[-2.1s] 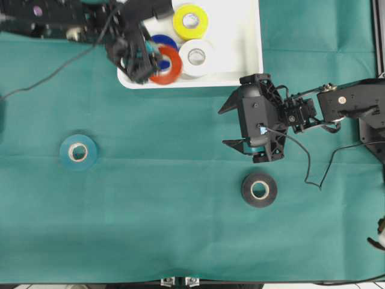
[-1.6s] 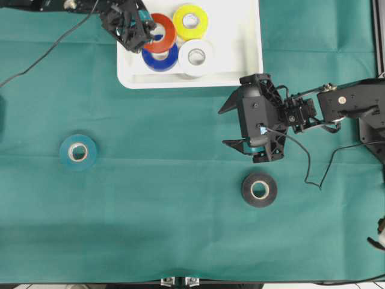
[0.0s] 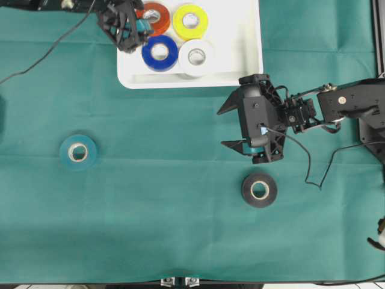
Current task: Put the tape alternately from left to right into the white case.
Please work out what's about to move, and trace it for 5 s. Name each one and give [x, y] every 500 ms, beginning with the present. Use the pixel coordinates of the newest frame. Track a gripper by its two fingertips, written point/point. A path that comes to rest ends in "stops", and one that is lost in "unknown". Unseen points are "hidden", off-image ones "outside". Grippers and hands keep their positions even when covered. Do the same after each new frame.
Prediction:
black tape roll: [259, 190] [259, 190] [259, 190] [259, 190] [259, 190] [259, 190] [259, 190] [259, 190] [258, 188] [256, 187] [251, 182]
robot's left gripper: [144, 0]/[158, 38] [145, 37]/[152, 78] [143, 69]/[144, 112] [136, 81]/[136, 123] [138, 81]/[138, 122] stops
robot's right gripper: [224, 146]/[220, 110] [224, 146]/[220, 110] [224, 146]/[220, 110] [224, 146]/[220, 110] [226, 146]/[222, 111] [241, 169]/[234, 133] [255, 191]/[248, 155] [259, 192]/[252, 158] [257, 192]/[251, 159] [253, 181]/[251, 171] [250, 181]/[248, 170]

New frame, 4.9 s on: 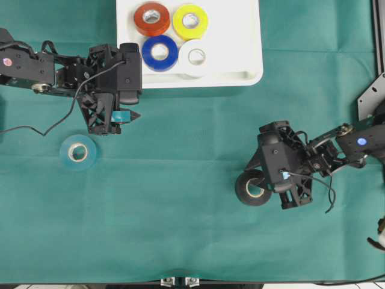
black tape roll: [253, 188] [245, 161] [237, 134] [230, 100] [227, 57] [226, 28] [228, 16] stops
robot's left gripper: [141, 80]/[140, 122] [141, 80]/[140, 122] [141, 83]/[140, 125] [141, 84]/[139, 125] [141, 84]/[139, 126] [141, 87]/[139, 129] stops
robot's right gripper: [250, 182]/[248, 171] [249, 177]/[247, 166] [234, 134]/[234, 123] [230, 93]/[232, 83] [227, 46]/[231, 36] [225, 17]/[229, 8] [231, 5]/outside [226, 13]/outside [225, 14]/outside [214, 39]/[226, 9] [214, 87]/[219, 54]

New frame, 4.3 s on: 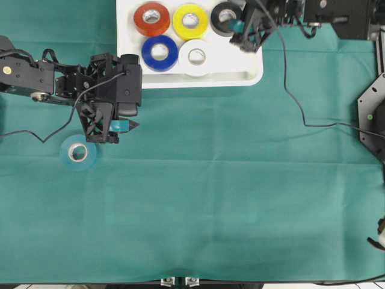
teal tape roll: [78, 152] [78, 152] [78, 152] [78, 152] [78, 152] [78, 152] [78, 152] [79, 152] [82, 153] [85, 153] [87, 154]
robot's left gripper: [141, 89]/[139, 131] [141, 89]/[138, 131] [140, 89]/[138, 131] [139, 90]/[137, 132] [122, 103]/[119, 144] [99, 110]/[97, 150] [90, 118]/[86, 158] [82, 118]/[80, 158] [84, 120]/[82, 158] [89, 138]/[89, 140] [89, 138]/[88, 140]
robot's right gripper: [219, 26]/outside [212, 68]/[220, 36] [218, 110]/[219, 77] [218, 112]/[219, 79] [218, 113]/[219, 79] [218, 113]/[219, 80] stops

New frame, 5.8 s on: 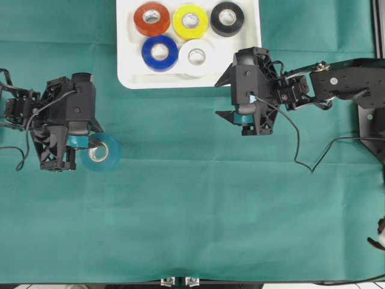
teal tape roll: [100, 152] [108, 123] [118, 95] [130, 72] [149, 57] [173, 48] [195, 44] [207, 44] [214, 46] [221, 48] [223, 48]
robot's left gripper: [102, 136]/[102, 138] [106, 114]/[106, 117] [118, 71]/[119, 73] [127, 51]/[128, 53] [149, 42]/[149, 45] [173, 32]/[174, 35] [201, 26]/[201, 29] [215, 33]/[215, 35] [219, 23]/[219, 46] [215, 25]/[215, 49] [198, 36]/[198, 60]

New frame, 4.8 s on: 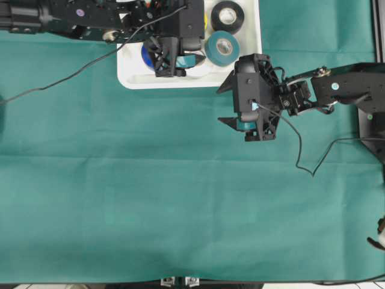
robot's left gripper: [206, 28]/[206, 52] [186, 50]/[185, 74] [168, 73]/[167, 97] [156, 90]/[154, 113] [155, 91]/[152, 113] [144, 89]/[142, 112] [124, 87]/[122, 111] [110, 87]/[108, 111] [91, 84]/[89, 109] [70, 78]/[69, 104] [49, 74]/[49, 100]
robot's right gripper: [221, 122]/[221, 89] [221, 122]/[221, 89] [220, 122]/[220, 89] [221, 122]/[220, 89] [219, 123]/[219, 90] [223, 122]/[223, 88] [233, 121]/[232, 86] [243, 120]/[243, 84] [257, 120]/[256, 84] [274, 118]/[274, 81] [294, 114]/[294, 76]

